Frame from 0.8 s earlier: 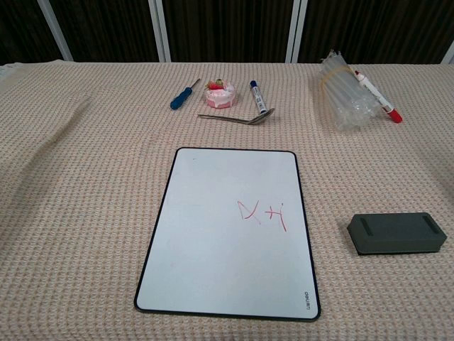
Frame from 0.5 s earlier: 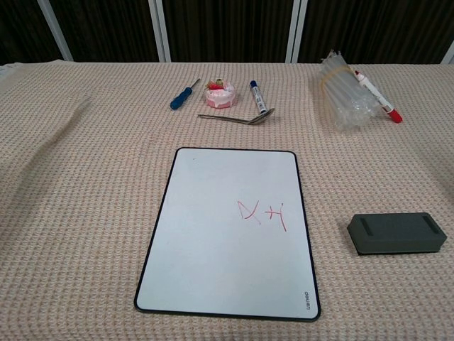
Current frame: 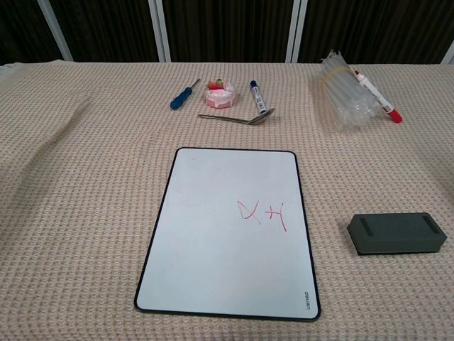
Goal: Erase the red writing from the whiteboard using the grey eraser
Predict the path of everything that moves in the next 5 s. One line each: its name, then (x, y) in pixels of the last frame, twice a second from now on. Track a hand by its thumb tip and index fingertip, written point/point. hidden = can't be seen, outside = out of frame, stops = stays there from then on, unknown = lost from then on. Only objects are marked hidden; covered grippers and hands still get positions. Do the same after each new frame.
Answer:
dark grey eraser: (397, 233) (397, 233) (397, 233) (397, 233) (397, 233) (397, 233) (391, 234) (365, 208) (302, 179) (269, 181) (259, 201)
five-fingered robot hand: outside outside outside (451, 241)/(401, 184) (434, 254)/(392, 204) (412, 251)/(381, 213) (400, 248)/(374, 217) (371, 221)/(349, 190) (304, 191)/(288, 163) (270, 191)/(259, 165) (259, 213)/(247, 185)

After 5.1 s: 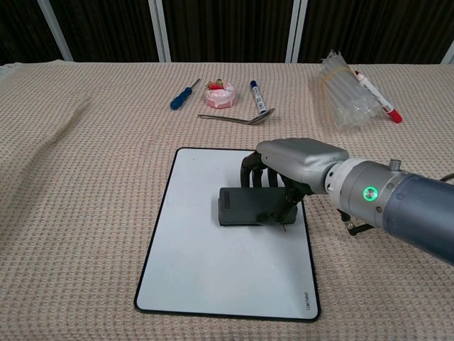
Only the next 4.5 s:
dark grey eraser: (258, 206) (264, 229) (270, 203) (271, 186) (300, 201) (355, 200) (399, 192) stops
five-fingered robot hand: (258, 218)/(245, 190) (267, 243)/(250, 211) (270, 217)/(258, 186) (270, 199)/(262, 169) (299, 214)/(287, 183) (355, 214)/(338, 183) (402, 205)/(384, 175) (422, 198)/(382, 123) outside outside

